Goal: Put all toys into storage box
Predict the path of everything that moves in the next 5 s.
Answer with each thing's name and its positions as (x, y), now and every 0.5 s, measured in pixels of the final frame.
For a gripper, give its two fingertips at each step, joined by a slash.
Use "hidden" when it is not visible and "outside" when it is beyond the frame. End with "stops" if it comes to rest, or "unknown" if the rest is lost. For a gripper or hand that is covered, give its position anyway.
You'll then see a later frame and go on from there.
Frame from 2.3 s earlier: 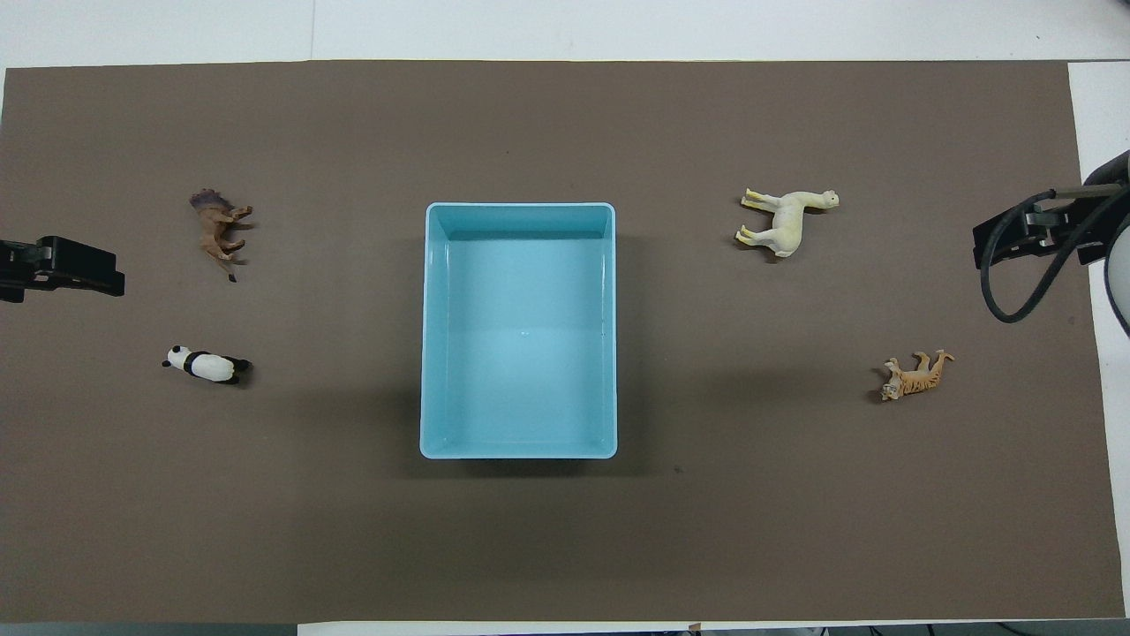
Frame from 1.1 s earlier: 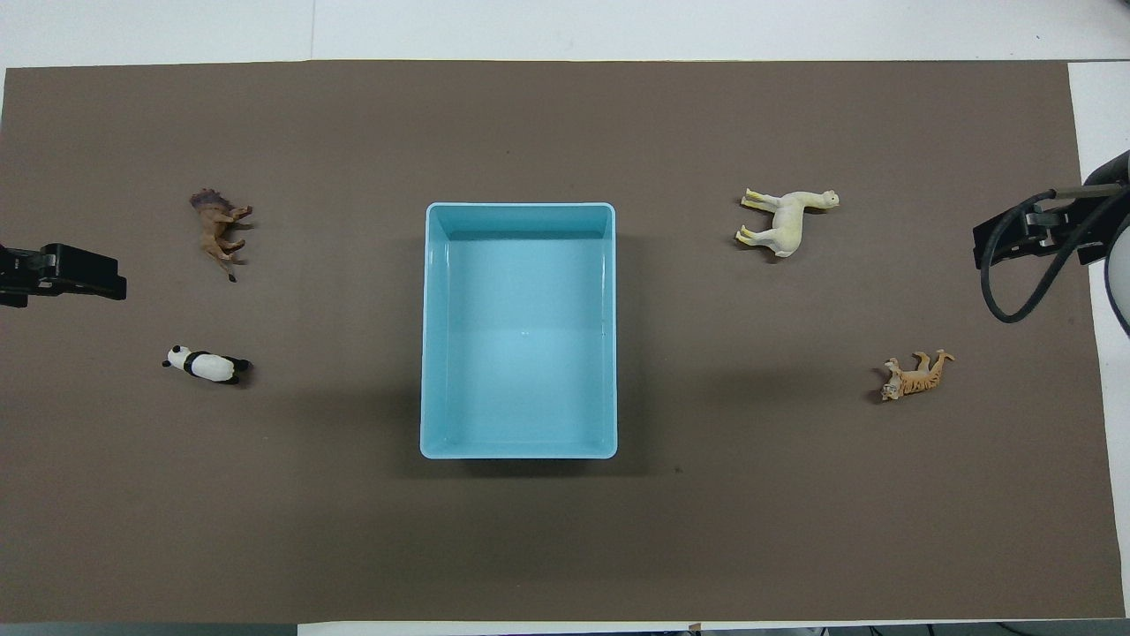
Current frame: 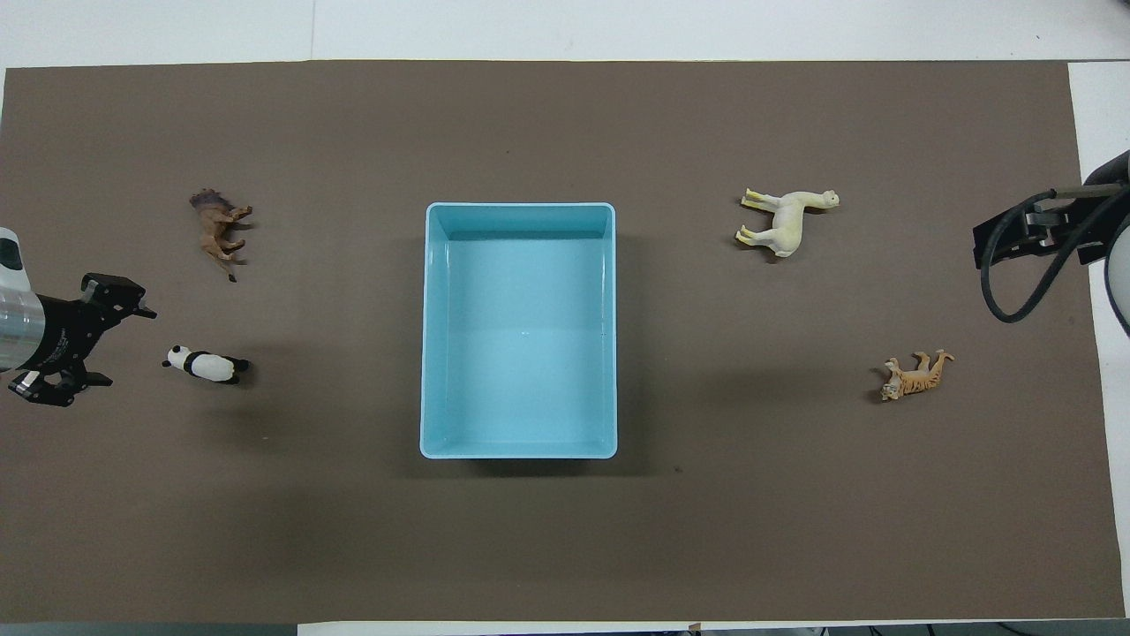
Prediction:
black and white toy panda: (207, 366) (207, 366) (207, 366) (207, 366) (216, 338) (375, 350) (467, 366) stops
orange toy tiger: (915, 376) (915, 376) (915, 376) (915, 376) (915, 376) (915, 376) (915, 376) (915, 376) (915, 376) (915, 377) (922, 350)
robot's left gripper: (142, 312)/(104, 376) (187, 323)/(176, 388) (193, 323)/(189, 387) (205, 344)/(203, 379) (225, 310)/(219, 338) (390, 315)/(379, 346) (471, 344)/(457, 375) (463, 311)/(434, 381) (282, 257)/(241, 321) (147, 213)/(85, 253) (208, 168)/(148, 193)
robot's right gripper: (1081, 252)/(982, 257) (1082, 258)/(983, 263) (1107, 243)/(1009, 237) (1021, 234)/(944, 206) (1005, 288)/(953, 233) (998, 337)/(956, 280) (955, 387)/(928, 324) (941, 403)/(919, 341) (933, 406)/(912, 347) (924, 400)/(909, 364) (930, 350)/(918, 328)

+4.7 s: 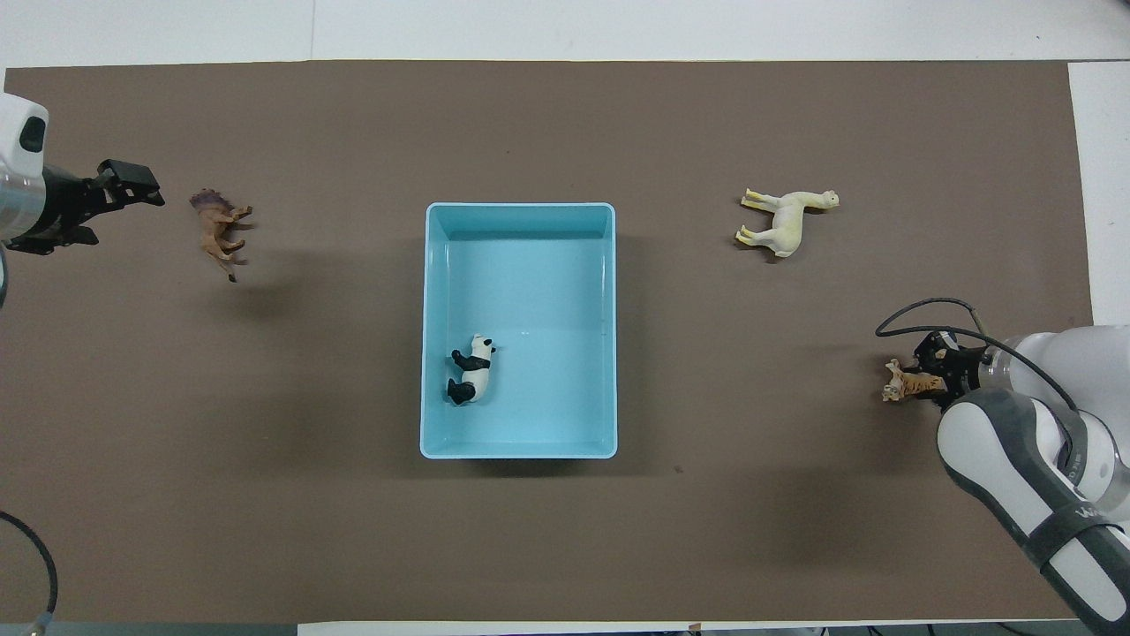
orange toy tiger: (916, 380) (868, 310) (678, 251) (507, 307) (528, 297) (537, 293) stops
brown toy lion: (219, 228) (219, 228) (219, 228) (234, 230) (296, 239) (434, 304) (519, 362) stops
cream toy llama: (786, 221) (786, 221) hidden (786, 221) (786, 221) (786, 221) (786, 221) (786, 221) (790, 221) (810, 196) (580, 228)
robot's left gripper: (169, 186)/(108, 219) (231, 178)/(170, 191) (248, 214)/(190, 224) (225, 223)/(200, 228) (241, 218)/(214, 229) (478, 295)/(451, 310) (513, 316)/(459, 348) (313, 277)/(234, 316) (163, 274)/(71, 288) (173, 285)/(82, 296) (176, 289)/(85, 299)
robot's right gripper: (924, 389)/(914, 367) (920, 291)/(906, 267) (692, 256)/(675, 231) (535, 312)/(510, 281) (629, 295)/(572, 245) (864, 206)/(795, 184) (856, 207)/(789, 203) (831, 215)/(769, 211) (819, 229)/(767, 224) (827, 214)/(799, 208) (612, 237)/(581, 221)

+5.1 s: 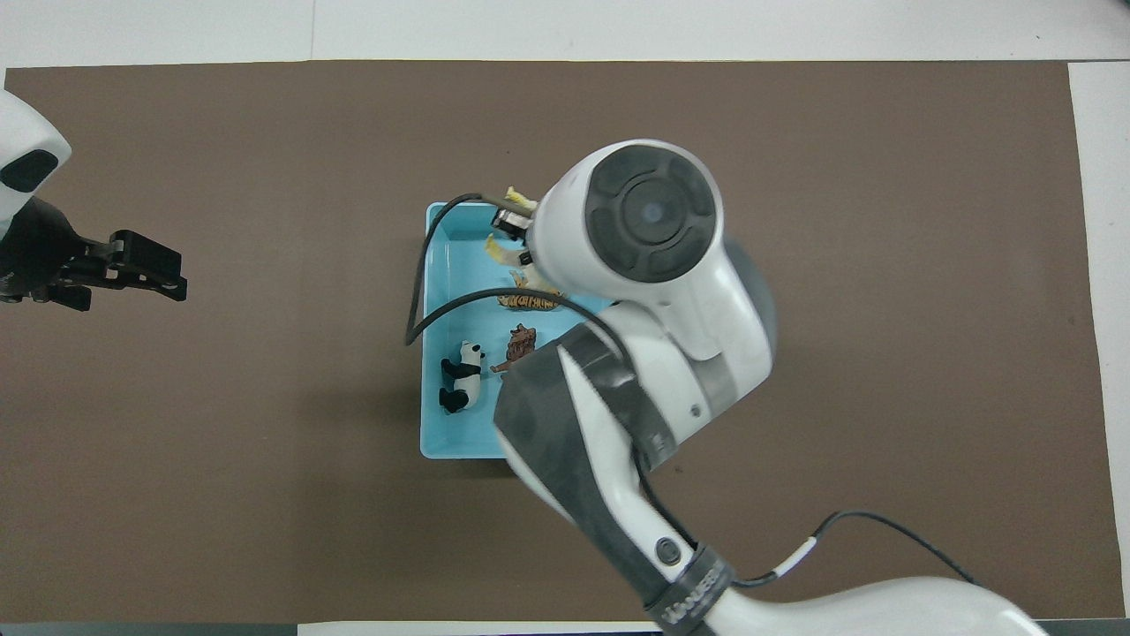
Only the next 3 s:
cream toy llama: (533, 235) (491, 265) (546, 261) stops
robot's right gripper: (562, 259)/(530, 244) (546, 280)/(510, 264) (595, 275)/(525, 247) (856, 184)/(773, 176) (1062, 215)/(967, 205) (1087, 233)/(994, 227) (1085, 242)/(993, 236)

